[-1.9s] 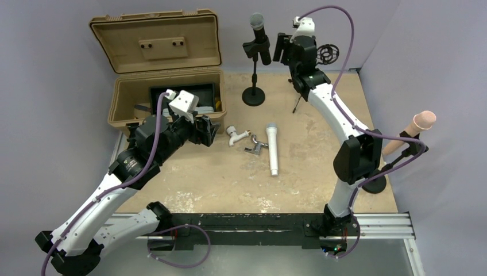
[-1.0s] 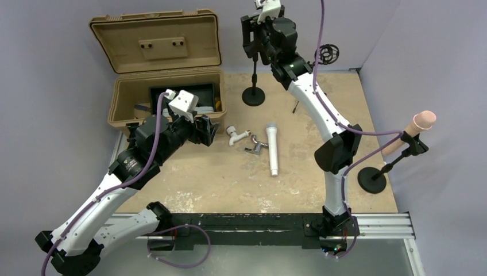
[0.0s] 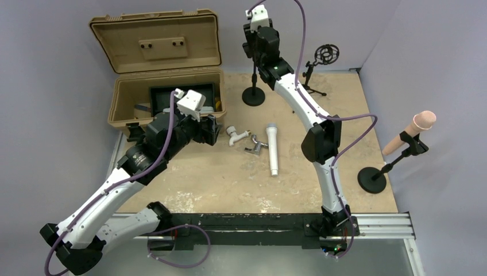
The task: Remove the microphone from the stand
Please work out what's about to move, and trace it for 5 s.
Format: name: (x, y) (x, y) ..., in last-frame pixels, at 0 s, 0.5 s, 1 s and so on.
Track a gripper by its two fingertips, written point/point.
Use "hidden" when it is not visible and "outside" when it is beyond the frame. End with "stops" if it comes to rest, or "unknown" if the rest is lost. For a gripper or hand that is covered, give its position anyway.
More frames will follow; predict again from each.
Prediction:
black round-base stand with clip: (254, 75) (253, 78) (250, 84) stops
robot's left gripper: (200, 114)/(221, 124) (211, 116)/(231, 125) (224, 91)/(242, 96) (230, 67)/(247, 73) (240, 59)/(254, 68) (242, 53)/(254, 60) (244, 54)/(255, 61) (247, 57)/(253, 61) (246, 58)/(253, 63) (243, 58)/(254, 65) (242, 53)/(256, 62)
robot's right gripper: (255, 32)/(265, 30) (253, 35)/(262, 31) (249, 40)/(258, 36) (248, 42)/(256, 38) (248, 42)/(256, 38) (248, 42)/(257, 38) (248, 42)/(257, 38) (250, 41)/(258, 37) (249, 39)/(257, 35) (245, 39)/(253, 35) (245, 38)/(253, 34)

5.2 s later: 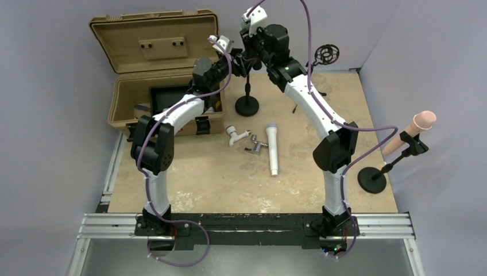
black microphone: (251, 45) (251, 45) (251, 37) (252, 31) (253, 28) (255, 26) (255, 26) (255, 25) (260, 17) (271, 25) (285, 85)
black round-base stand with clip: (247, 85) (247, 85) (249, 85) (248, 83) (247, 81) (247, 79) (247, 79) (247, 81) (248, 87) (244, 91) (242, 94)
robot's left gripper: (243, 50)/(255, 58) (243, 54)/(255, 61) (246, 59)/(253, 63) (247, 58)/(255, 63) (248, 56)/(256, 62) (245, 60)/(258, 68) (244, 56)/(257, 64) (246, 53)/(258, 60) (248, 61)/(256, 66) (247, 63)/(255, 69) (239, 70)/(254, 78)
robot's right gripper: (245, 39)/(253, 34) (244, 39)/(253, 34) (244, 32)/(253, 28) (245, 23)/(255, 18) (245, 22)/(255, 17) (247, 17)/(257, 12) (247, 17)/(257, 12) (247, 18)/(257, 13) (248, 8)/(259, 3) outside (278, 82)/(287, 82)

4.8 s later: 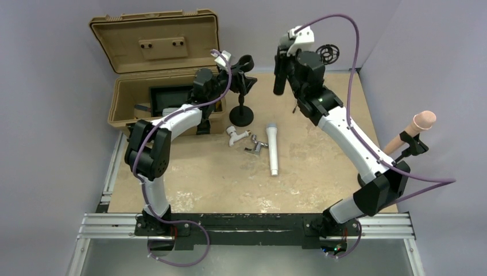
black microphone: (282, 66) (290, 124) (289, 139) (288, 144) (289, 147) stops
robot's left gripper: (241, 70)/(256, 79) (232, 64)/(248, 70) (212, 73)/(230, 82) (194, 90)/(217, 103) (190, 89)/(214, 103) (191, 90)/(214, 103) (185, 91)/(210, 102) stops
robot's right gripper: (278, 56)/(288, 54) (285, 116)/(294, 116) (284, 130)/(292, 129) (282, 136)/(290, 135) (283, 138)/(291, 138) (282, 134)/(293, 133) (263, 82)/(278, 81) (232, 73)/(245, 74) (231, 68)/(244, 70) (234, 74)/(243, 76) (233, 77)/(242, 78)

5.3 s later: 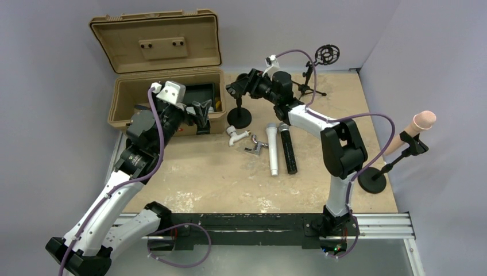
pink microphone: (410, 132) (410, 132) (410, 132) (410, 132) (410, 132) (410, 132) (410, 132) (410, 132) (410, 130) (402, 121) (391, 114)
black round-base stand with clip: (389, 166) (389, 166) (389, 166) (389, 166) (389, 166) (389, 166) (389, 166) (389, 166) (389, 165) (381, 158) (361, 140)
robot's left gripper: (185, 89)/(210, 100) (186, 89)/(211, 100) (189, 90)/(213, 101) (195, 93)/(218, 105) (200, 94)/(222, 107) (202, 95)/(224, 109) (218, 104)/(239, 120) (221, 109)/(242, 128) (223, 113)/(244, 135) (219, 111)/(241, 133) (220, 111)/(242, 132)
robot's right gripper: (234, 85)/(243, 87) (236, 83)/(253, 84) (266, 77)/(288, 79) (333, 85)/(357, 100) (352, 114)/(369, 137) (380, 115)/(394, 142) (400, 105)/(413, 134) (410, 102)/(420, 131) (421, 105)/(427, 133) (419, 110)/(422, 124) (386, 90)/(393, 102)

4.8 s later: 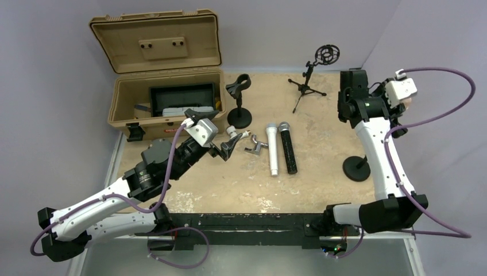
pink microphone: (391, 114) hidden (318, 47) (242, 88) (219, 120) (224, 133) (230, 138) (227, 132) (222, 132) (225, 139) (232, 142)
black round-base stand with clip: (371, 150) (345, 123) (309, 82) (244, 111) (226, 142) (230, 150) (231, 158) (227, 157) stops
robot's left gripper: (219, 111)/(241, 132) (221, 111)/(243, 131) (213, 109)/(237, 126) (183, 118)/(208, 128) (164, 128)/(190, 133) (180, 130)/(204, 138) (180, 117)/(204, 128) (184, 120)/(208, 131) (181, 123)/(205, 133) (181, 125)/(204, 135) (181, 127)/(204, 136)
robot's right gripper: (398, 100)/(403, 113) (361, 70)/(371, 82) (322, 31)/(336, 36) (227, 89)/(234, 77) (211, 124)/(213, 111) (219, 140)/(216, 127) (227, 145)/(222, 133) (229, 138)/(225, 126) (221, 129)/(233, 111) (210, 134)/(228, 126) (216, 133)/(230, 128)

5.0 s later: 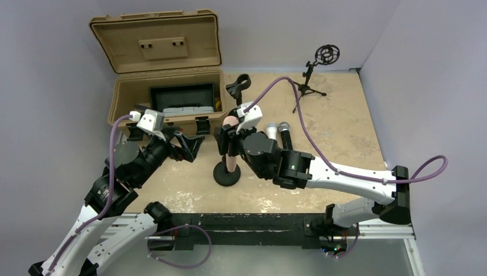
pink microphone: (231, 143) (239, 135) (240, 133) (245, 133) (252, 131) (261, 127) (263, 127) (263, 127) (263, 127) (263, 127) (318, 154)
black round-base stand with clip: (226, 160) (235, 156) (242, 152) (243, 154) (245, 153) (248, 153) stops
robot's left gripper: (181, 127)/(204, 135) (207, 134)/(223, 153) (214, 135)/(227, 158) (222, 131)/(232, 156) (233, 131)/(240, 156) (235, 130)/(241, 154) (240, 121)/(247, 145) (250, 117)/(254, 138) (253, 123)/(255, 139) (253, 126)/(255, 137) (253, 126)/(254, 133)
robot's right gripper: (216, 132)/(230, 127) (223, 130)/(229, 118) (221, 142)/(223, 129) (227, 143)/(228, 129) (230, 138)/(232, 121) (238, 132)/(251, 110) (248, 126)/(266, 112) (252, 123)/(271, 109) (246, 121)/(264, 104) (243, 120)/(261, 103) (247, 112)/(255, 105)

